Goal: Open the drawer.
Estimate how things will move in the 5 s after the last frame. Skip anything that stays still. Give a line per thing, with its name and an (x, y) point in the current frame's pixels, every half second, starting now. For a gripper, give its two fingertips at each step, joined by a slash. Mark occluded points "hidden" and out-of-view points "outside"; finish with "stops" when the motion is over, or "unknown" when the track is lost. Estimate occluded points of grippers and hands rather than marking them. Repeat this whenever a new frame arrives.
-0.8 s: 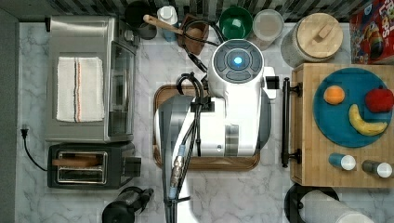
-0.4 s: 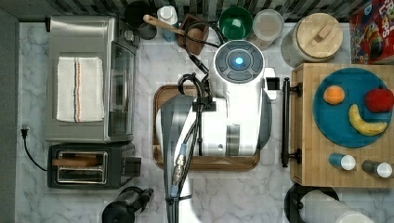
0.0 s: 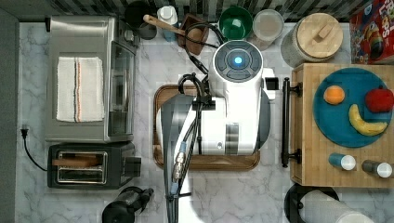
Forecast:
gripper: (239, 114)/(215, 93) (248, 109)/(220, 94) (259, 112)/(229, 105) (272, 117)/(242, 114) (297, 122)/(267, 119) (302, 116)/(273, 112) (299, 109)/(271, 106) (293, 116)/(267, 113) (292, 119)/(267, 117) (292, 121)/(267, 117) (289, 122)/(265, 118)

